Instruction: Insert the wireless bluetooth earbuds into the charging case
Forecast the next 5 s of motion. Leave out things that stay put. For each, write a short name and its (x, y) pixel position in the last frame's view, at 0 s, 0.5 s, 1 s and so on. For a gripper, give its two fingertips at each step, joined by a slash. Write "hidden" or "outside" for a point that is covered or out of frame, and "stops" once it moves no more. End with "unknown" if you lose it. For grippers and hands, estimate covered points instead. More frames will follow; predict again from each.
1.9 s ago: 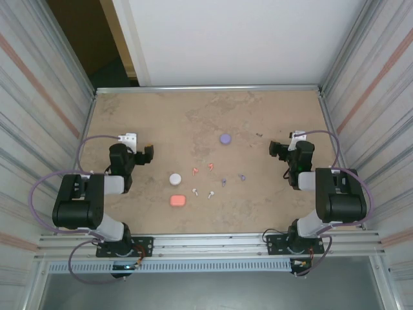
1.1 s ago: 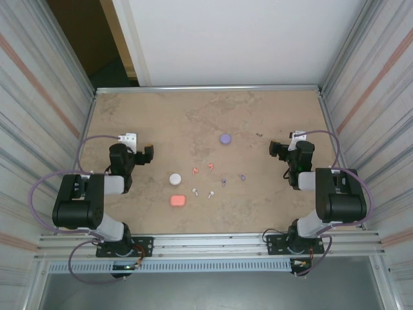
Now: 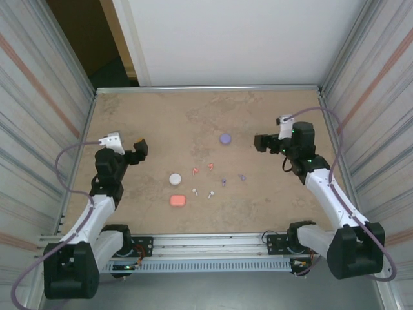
pink charging case: (177, 201) (177, 201) (177, 201) (177, 201) (177, 201) (177, 201) (179, 189) (191, 157) (197, 143) (195, 143) (193, 142)
robot's left gripper: (120, 143)/(142, 140) (128, 158)/(145, 152) (128, 163)/(145, 156) (127, 163)/(144, 156) (126, 164)/(143, 157) (126, 164)/(143, 157) (126, 160)/(144, 154) (141, 132)/(155, 134) (181, 136)/(188, 142) (189, 144)/(194, 149) (191, 145)/(194, 148)
robot's right gripper: (257, 136)/(279, 133) (215, 175)/(228, 156) (197, 202)/(200, 178) (183, 209)/(184, 186) (179, 208)/(180, 190) (180, 207)/(181, 194) (180, 193)/(181, 183) (196, 161)/(199, 151) (201, 149)/(204, 139) (195, 150)/(199, 139) (195, 148)/(199, 138)

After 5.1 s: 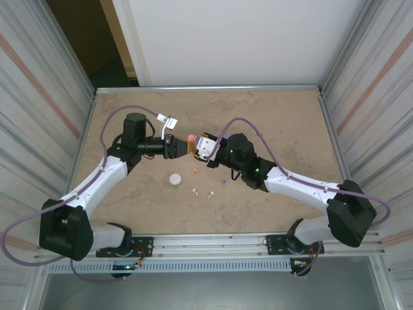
pink charging case: (193, 141) (192, 142) (190, 141) (190, 141) (190, 141) (189, 141) (188, 140) (189, 136) stops
robot's left gripper: (191, 145)/(194, 148) (191, 145)/(193, 147) (191, 145)/(193, 146) (191, 145)/(193, 146) (191, 145)/(192, 146) (190, 145)/(192, 146) (185, 139)/(186, 143) (189, 137)/(190, 141) stops
robot's right gripper: (195, 148)/(199, 138) (192, 149)/(197, 139) (191, 149)/(196, 139) (192, 148)/(196, 138) (192, 148)/(196, 138) (194, 152)/(203, 134) (207, 150)/(217, 131) (202, 142)/(209, 125) (197, 138)/(204, 122) (197, 133)/(203, 119) (198, 128)/(204, 114)

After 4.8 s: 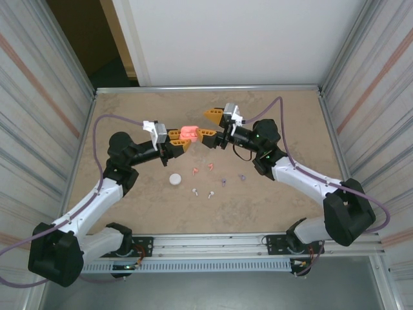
pink charging case: (189, 134) (188, 133) (180, 131) (177, 130) (177, 130) (177, 131) stops
pink earbud: (195, 171) (195, 171) (195, 171) (195, 171) (195, 171) (195, 171) (195, 171) (195, 171) (195, 170) (199, 159) (202, 147)
robot's left gripper: (189, 137)/(190, 142) (188, 137)/(189, 141) (179, 135)/(181, 140) stops
robot's right gripper: (198, 129)/(204, 114) (202, 128)/(209, 113) (215, 139)/(225, 132) (207, 161)/(214, 160) (194, 165)/(201, 163) (189, 167)/(196, 165) (189, 169)/(195, 167) (191, 171)/(195, 169) (193, 171)/(196, 170) (197, 170)/(199, 169) (203, 149)/(205, 148)

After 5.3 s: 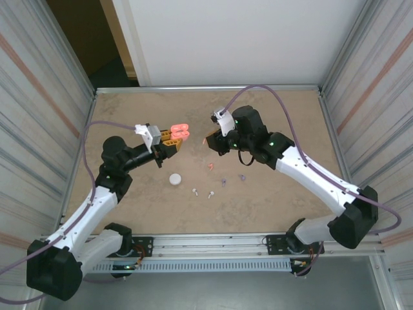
pink earbud: (205, 140) (192, 131) (183, 129) (177, 131) stops
robot's right gripper: (206, 138)/(209, 136) (195, 128)/(197, 126) (184, 125)/(187, 122) (179, 129)/(181, 126) (178, 128)/(180, 125) (178, 131)/(180, 128) (174, 137)/(180, 126) (183, 132)/(197, 114) (207, 136)/(224, 124) (221, 147)/(238, 143) (219, 156)/(235, 154)

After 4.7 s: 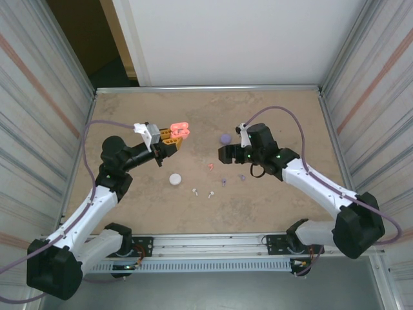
pink earbud: (211, 167) (211, 167) (211, 167) (211, 167) (211, 167) hidden hidden hidden hidden (212, 135) (209, 132)
robot's right gripper: (220, 152)/(237, 149) (218, 159)/(234, 157) (216, 161)/(230, 160) (212, 163)/(223, 162) (208, 163)/(217, 162) (207, 164)/(214, 164) (207, 165)/(213, 165) (208, 164)/(211, 164) (208, 153)/(211, 152) (212, 139)/(215, 137) (211, 134)/(214, 131)

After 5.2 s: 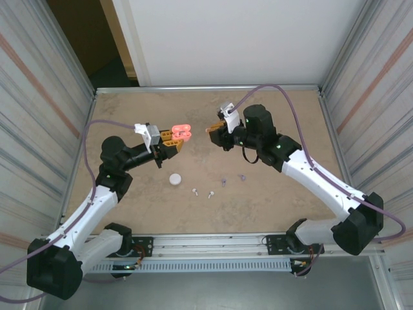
pink charging case: (181, 133) (181, 133) (181, 133) (181, 133) (181, 133) (181, 133) (181, 133) (182, 134) (180, 134) (194, 139) (205, 136)
pink earbud: (177, 136) (177, 136) (177, 136) (177, 136) (177, 136) (177, 136) (177, 136) (178, 136) (177, 137) (190, 142) (201, 138)
pink earbud: (207, 130) (200, 126) (194, 125) (190, 127) (187, 130) (185, 133) (185, 135) (186, 135) (185, 136) (199, 142) (210, 138)
robot's left gripper: (181, 137)/(183, 141) (181, 137)/(183, 141) (181, 137)/(183, 141) (181, 137)/(183, 141) (181, 137)/(183, 141) (181, 137)/(183, 141) (181, 137)/(183, 141) (181, 137)/(183, 142) (180, 137)/(182, 142) (192, 143)/(194, 148) (204, 139)/(205, 144)
robot's right gripper: (208, 131)/(211, 128) (201, 127)/(204, 123) (194, 127)/(197, 122) (189, 130)/(192, 125) (188, 131)/(190, 127) (187, 133)/(190, 127) (186, 136)/(191, 125) (201, 126)/(215, 109) (222, 121)/(235, 115) (228, 127)/(236, 122) (225, 133)/(230, 128)

